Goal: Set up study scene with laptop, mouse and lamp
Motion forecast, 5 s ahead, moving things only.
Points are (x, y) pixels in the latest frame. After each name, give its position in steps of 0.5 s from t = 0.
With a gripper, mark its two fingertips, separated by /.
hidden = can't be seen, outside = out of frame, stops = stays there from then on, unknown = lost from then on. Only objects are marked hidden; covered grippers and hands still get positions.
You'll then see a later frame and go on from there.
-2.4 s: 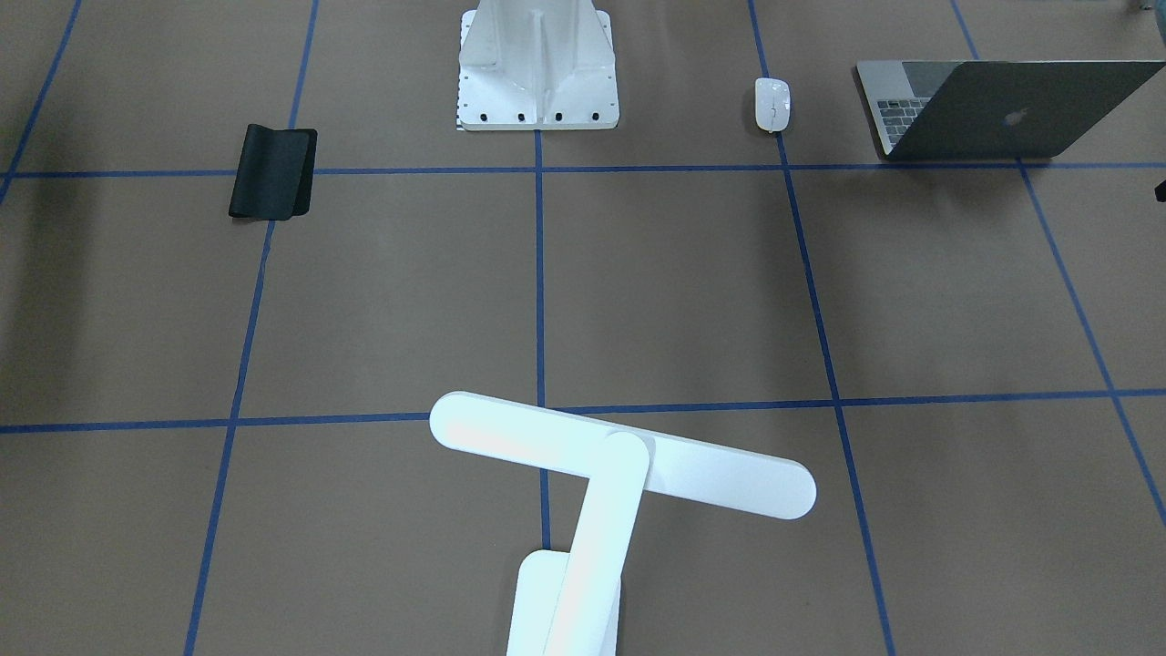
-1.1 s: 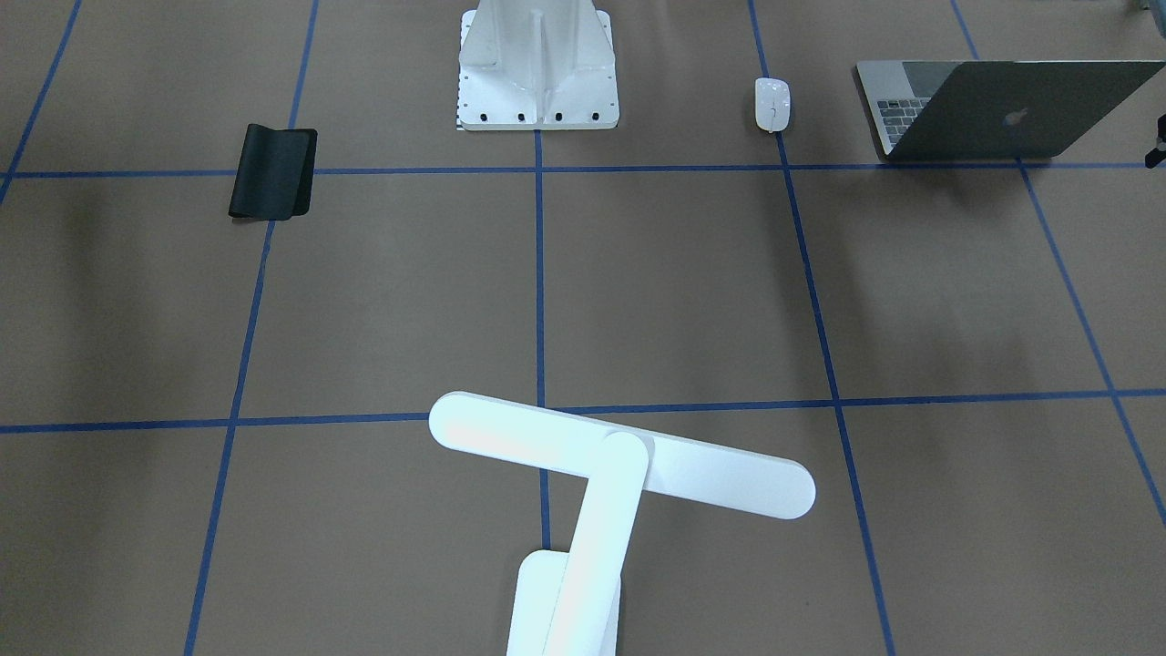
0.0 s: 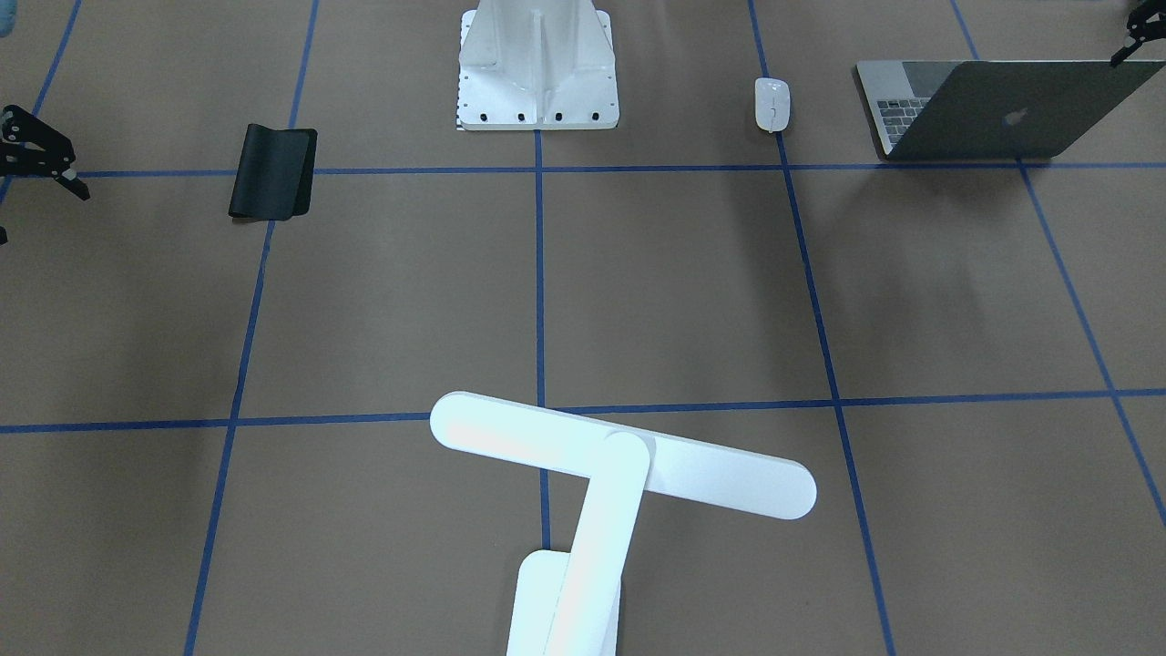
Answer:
robot's left gripper: outside/(1114, 64) (1148, 89)/(1096, 52) (1141, 84)/(1091, 48) (1137, 83)/(1089, 46) (1130, 90)/(1085, 49) (1110, 99)/(1068, 55) (1097, 104)/(1057, 57) (1086, 104)/(1048, 56) (1077, 98)/(1041, 49) stops

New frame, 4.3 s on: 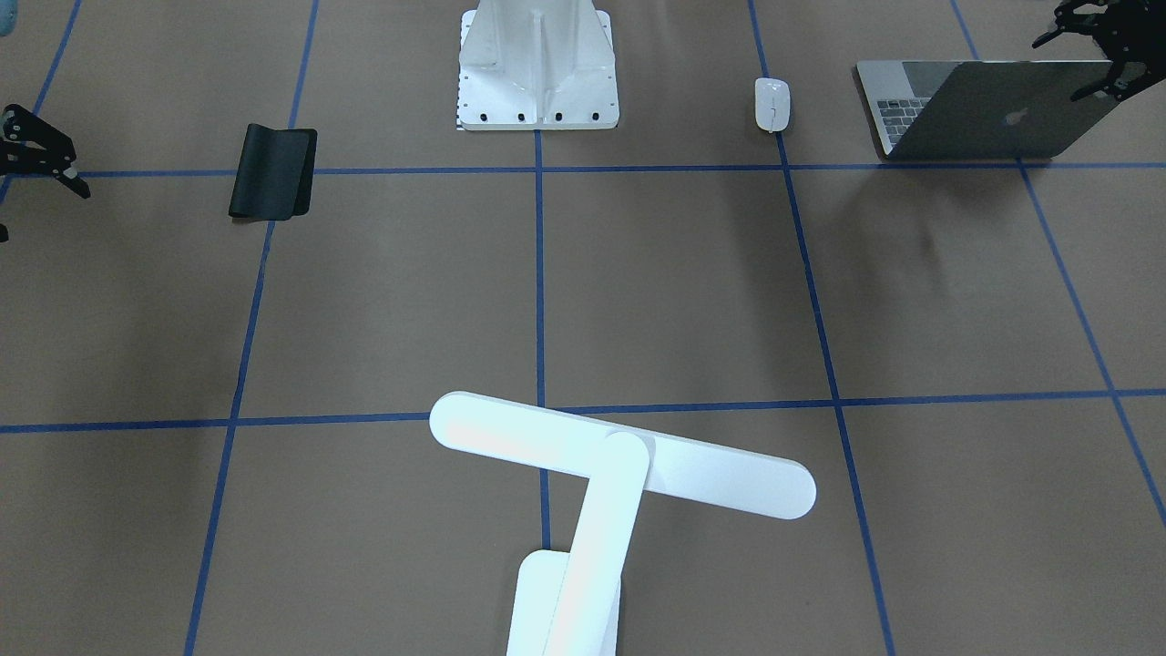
grey laptop: (997, 109) (997, 109) (997, 109) (996, 109) (995, 109) (995, 109) (996, 109) (997, 108) (984, 106) (960, 105) (962, 118)
robot's left gripper: (1073, 95)/(1038, 46) (1072, 92)/(1038, 43) (1070, 95)/(1040, 49) (1074, 102)/(1045, 55) (1066, 114)/(1042, 70) (1051, 114)/(1036, 80) (1050, 115)/(1039, 83) (1049, 115)/(1040, 85) (1046, 105)/(1043, 95) stops

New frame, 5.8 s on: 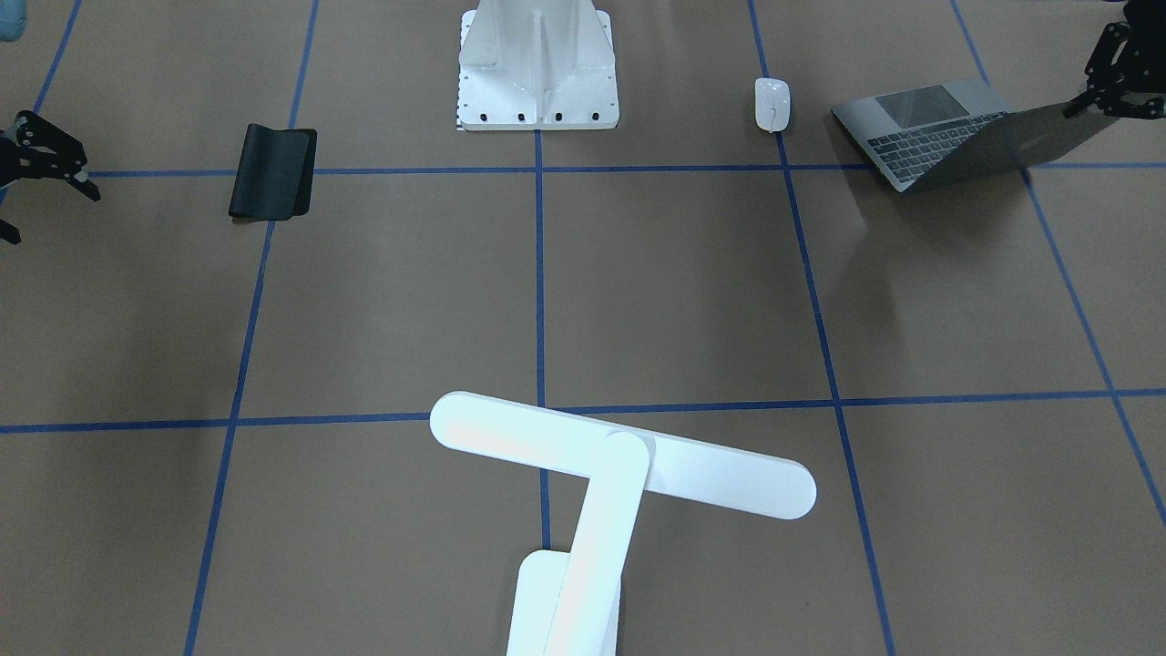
grey laptop: (966, 138) (966, 179) (921, 213) (872, 246) (829, 278) (807, 304) (784, 331) (767, 347) (754, 354) (742, 362) (736, 365)
robot's left gripper: (1070, 115)/(1068, 112) (1095, 143)/(1093, 140) (1091, 176)/(1088, 173) (963, 217)/(961, 213) (871, 249)/(869, 245) (835, 293)/(834, 288) (807, 331)/(806, 327) (754, 328)/(754, 324) (752, 348)/(751, 344) (747, 372)/(746, 368) (738, 376)/(738, 372)
robot's right gripper: (93, 195)/(21, 234) (93, 199)/(21, 237) (93, 203)/(20, 240) (93, 204)/(20, 236) (86, 210)/(13, 239) (80, 220)/(6, 247) (76, 226)/(2, 253) (77, 228)/(3, 255) stops

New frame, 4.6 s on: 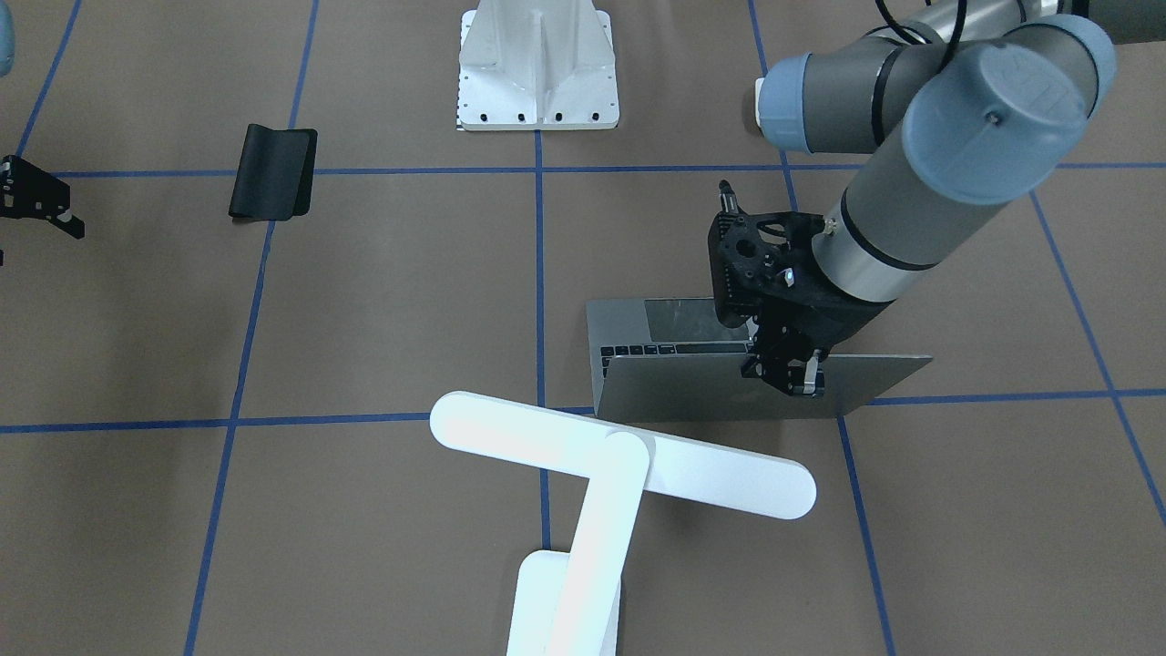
grey laptop: (740, 363) (735, 365) (728, 366) (717, 366) (710, 366) stops
robot's left gripper: (744, 374)/(743, 370) (739, 376)/(739, 372) (737, 380)/(736, 375) (722, 389)/(721, 384) (734, 397)/(720, 335) (810, 324)/(761, 254) (885, 236)/(814, 196) (870, 184)/(803, 166) (849, 163)/(785, 148) stops
robot's right gripper: (78, 230)/(4, 256) (86, 234)/(12, 260) (89, 236)/(15, 263) (89, 236)/(14, 263) (90, 238)/(15, 265) (138, 225)/(68, 246) (255, 183)/(193, 198) (268, 154)/(212, 168) (271, 146)/(215, 158) (276, 141)/(221, 152) (280, 138)/(228, 149)

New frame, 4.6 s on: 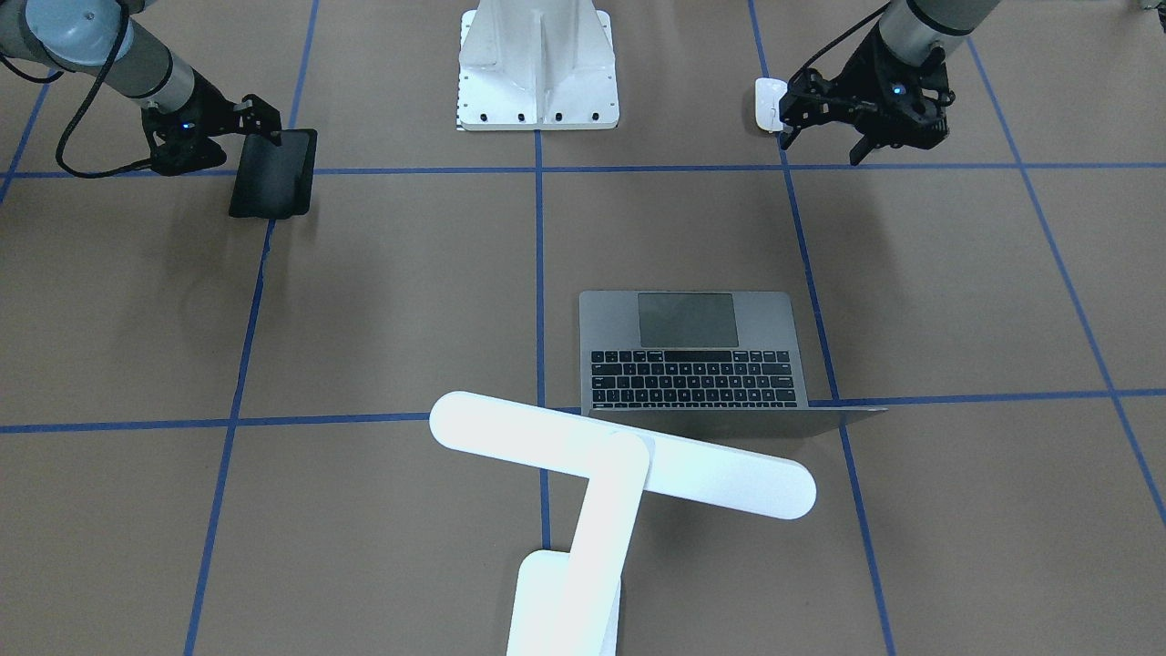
black mouse pad: (273, 173) (273, 173) (273, 173) (274, 173) (276, 174) (280, 178) (288, 186) (311, 210) (334, 233) (377, 274) (418, 303)
robot's left gripper: (849, 161)/(785, 145) (853, 161)/(789, 146) (855, 161)/(791, 146) (855, 161)/(791, 146) (854, 160)/(791, 145) (857, 155)/(794, 140) (864, 154)/(800, 140) (884, 156)/(820, 149) (890, 147)/(829, 143) (887, 141)/(829, 143) (853, 126)/(796, 127)
robot's right gripper: (276, 140)/(222, 152) (281, 137)/(230, 149) (281, 135)/(237, 145) (279, 132)/(238, 141) (272, 136)/(242, 143) (260, 140)/(255, 141) (263, 139)/(259, 140) (249, 154)/(245, 156) (300, 174)/(294, 175) (355, 215)/(350, 216) (392, 242)/(387, 244)

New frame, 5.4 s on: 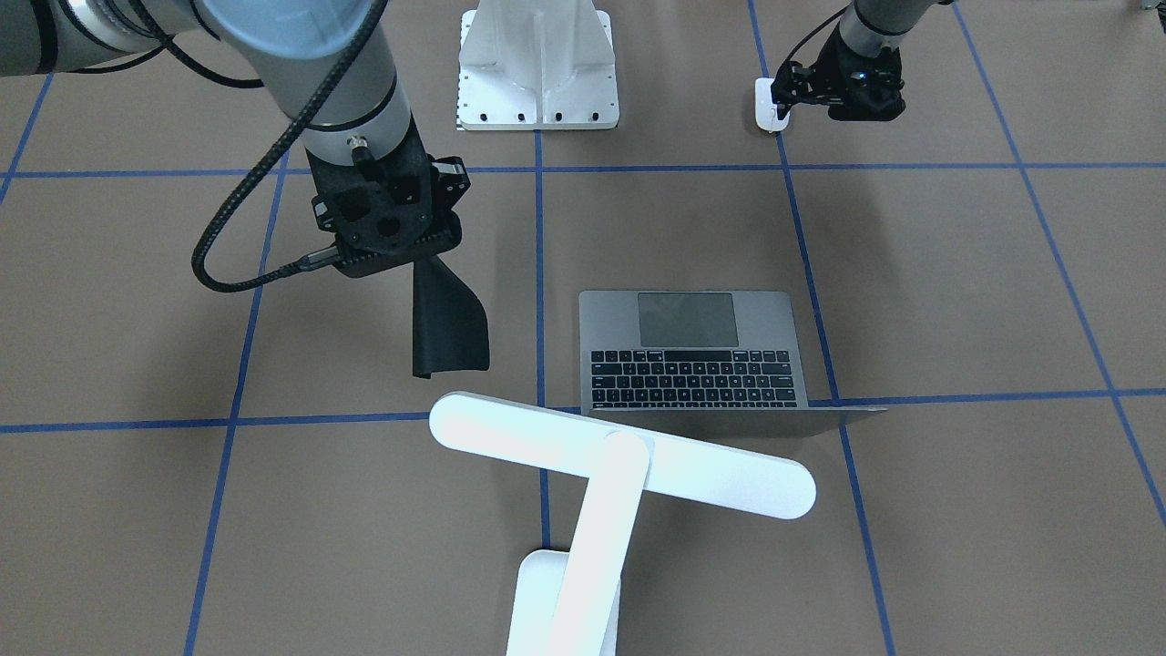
black mouse pad: (448, 317) (441, 289) (439, 289) (443, 333) (444, 343) stops
robot's left gripper: (838, 117)/(782, 115) (834, 113)/(778, 112) (829, 110)/(774, 107) (826, 108)/(771, 105) (819, 104)/(766, 99) (812, 113)/(761, 107) (806, 109)/(757, 102) (797, 101)/(749, 93) (788, 103)/(747, 96) stops
robot's right gripper: (413, 238)/(407, 240) (394, 188)/(387, 190) (409, 186)/(346, 199) (420, 205)/(329, 229) (415, 213)/(329, 243) (418, 212)/(334, 245) (423, 205)/(339, 239) stops

